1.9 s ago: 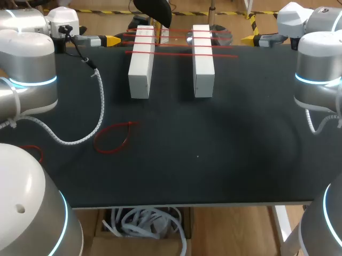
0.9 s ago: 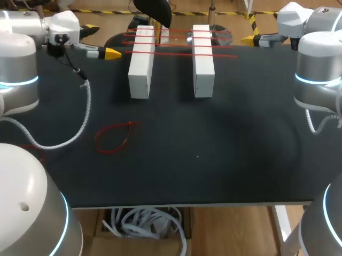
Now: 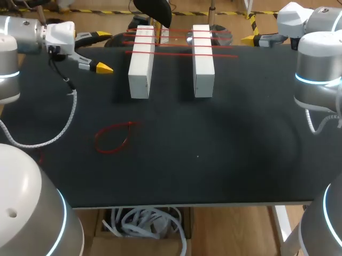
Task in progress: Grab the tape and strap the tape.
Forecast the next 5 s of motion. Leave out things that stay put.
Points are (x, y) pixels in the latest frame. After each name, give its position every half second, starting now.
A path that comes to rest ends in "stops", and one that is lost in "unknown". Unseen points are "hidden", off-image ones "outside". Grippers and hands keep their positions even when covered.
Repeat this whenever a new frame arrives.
robot's left gripper: (112, 52) (115, 54) (118, 53) (121, 51) (123, 50) (125, 51) (127, 53) (126, 52) (126, 49) (124, 45) (122, 43)

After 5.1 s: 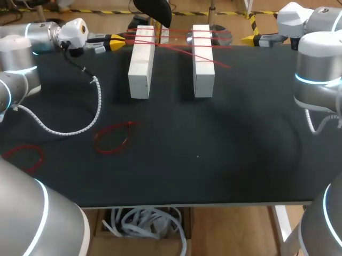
red zip tie: (178, 50) (178, 50) (176, 42) (184, 24) (191, 6) (206, 2) (235, 2) hidden hidden (250, 3) (252, 2)
robot's left gripper: (122, 41) (122, 41) (122, 33) (123, 21) (133, 1) outside outside outside outside stops

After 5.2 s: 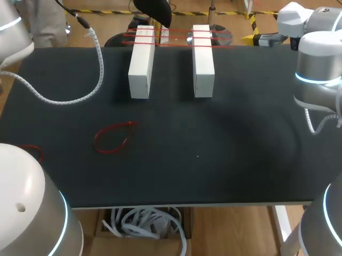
robot's right gripper: (259, 28) (263, 30) (264, 38) (251, 55) (232, 55) (225, 55) (223, 49) (229, 39) (234, 28) (244, 14) (248, 2)

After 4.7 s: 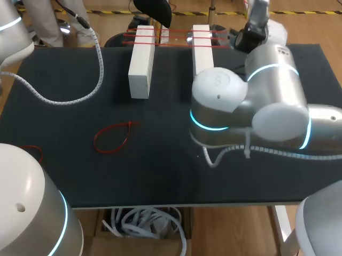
robot's right gripper: (246, 6) (249, 4) (247, 3) outside outside outside outside stops

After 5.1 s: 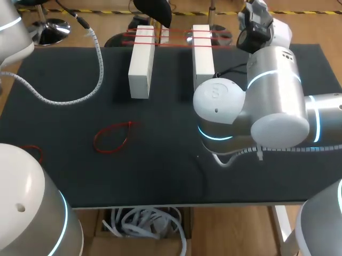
red zip tie: (246, 1) hidden hidden hidden hidden hidden hidden hidden (183, 5) (188, 5) (195, 6)

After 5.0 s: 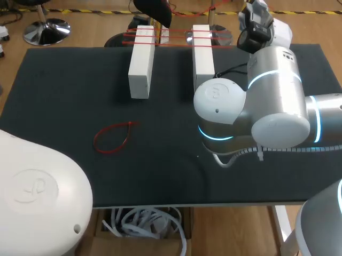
red zip tie: (195, 6) (197, 6) (197, 6) (201, 8) (204, 9) (204, 8) (205, 7) (205, 6) (206, 5) hidden hidden

